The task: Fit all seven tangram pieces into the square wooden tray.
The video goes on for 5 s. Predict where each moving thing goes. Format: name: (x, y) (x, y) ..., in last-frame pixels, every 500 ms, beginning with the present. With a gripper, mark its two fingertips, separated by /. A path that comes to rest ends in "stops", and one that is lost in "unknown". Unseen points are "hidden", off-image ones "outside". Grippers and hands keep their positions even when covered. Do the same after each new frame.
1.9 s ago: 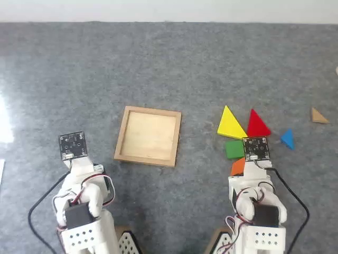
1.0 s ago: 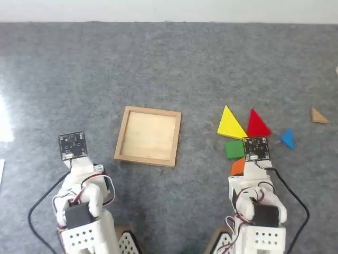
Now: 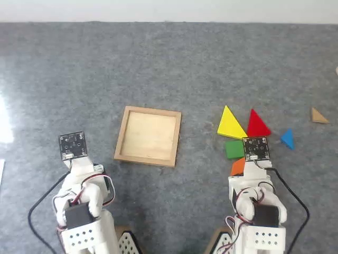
right gripper: (243, 181)/(249, 181) (243, 181)/(249, 181) (243, 181)/(249, 181) (243, 181)/(249, 181) (243, 181)/(249, 181) (243, 181)/(249, 181) (241, 181)/(246, 180) (226, 182)/(231, 180) (240, 159)/(246, 158) (236, 141)/(243, 140) (224, 133)/(233, 129)

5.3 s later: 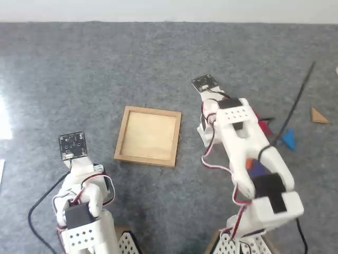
yellow triangle: hidden hidden hidden hidden (232, 126) hidden hidden (224, 115) (223, 113) (222, 110) (221, 110)
right gripper: (219, 130)/(229, 125) (219, 131)/(234, 124) (221, 133)/(237, 122) (223, 134)/(238, 121) (225, 133)/(239, 120) (228, 128)/(240, 118) (214, 117)/(231, 117) (215, 112)/(233, 113) (213, 110)/(232, 112) (211, 107)/(230, 112) (211, 108)/(230, 112)

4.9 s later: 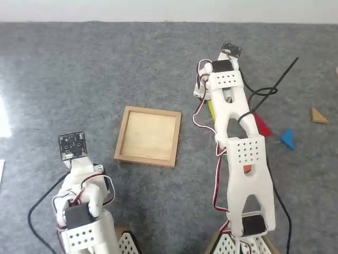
right gripper: (211, 107)/(230, 112) (211, 108)/(229, 113) (211, 108)/(231, 112) (211, 109)/(232, 112) (223, 111)/(245, 112) (253, 117)/(276, 116) (248, 134)/(275, 132) (241, 129)/(273, 132) (241, 130)/(273, 132) (242, 131)/(267, 132) (242, 131)/(266, 132)

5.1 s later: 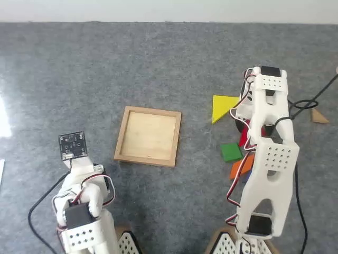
right gripper: (242, 131)/(266, 132) (244, 131)/(267, 132) (246, 123)/(269, 129) (244, 125)/(270, 130) (242, 128)/(270, 132) (241, 128)/(269, 132) (242, 129)/(267, 132) (245, 126)/(266, 130) (245, 123)/(264, 128) (244, 122)/(260, 126) (243, 122)/(257, 125)

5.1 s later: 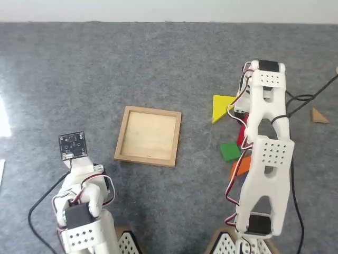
red triangle: (248, 129) (212, 122) (175, 116) (147, 119) (137, 132) (135, 138) (137, 138) (137, 138) (132, 134) stops
right gripper: (242, 122)/(256, 125) (207, 116)/(219, 118) (171, 110)/(181, 112) (144, 112)/(153, 114) (133, 126)/(143, 128) (131, 128)/(144, 130) (147, 117)/(159, 121) (151, 137)/(157, 139) (144, 138)/(151, 139) (143, 137)/(149, 139) (212, 93)/(221, 94)

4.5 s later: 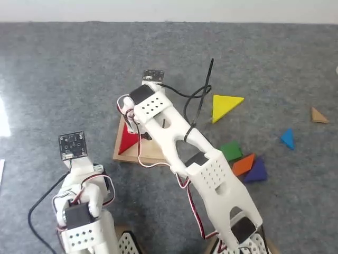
yellow triangle: (223, 105) (223, 105) (223, 105) (223, 105) (226, 99) (226, 95) (228, 100) (233, 114) stops
right gripper: (143, 137)/(149, 139) (212, 93)/(221, 94) (212, 96)/(225, 101) (212, 99)/(229, 109) (218, 96)/(232, 104) (220, 91)/(233, 95) (224, 95)/(237, 94) (231, 108)/(244, 102) (236, 111)/(248, 103) (234, 124)/(244, 108) (230, 126)/(239, 109)

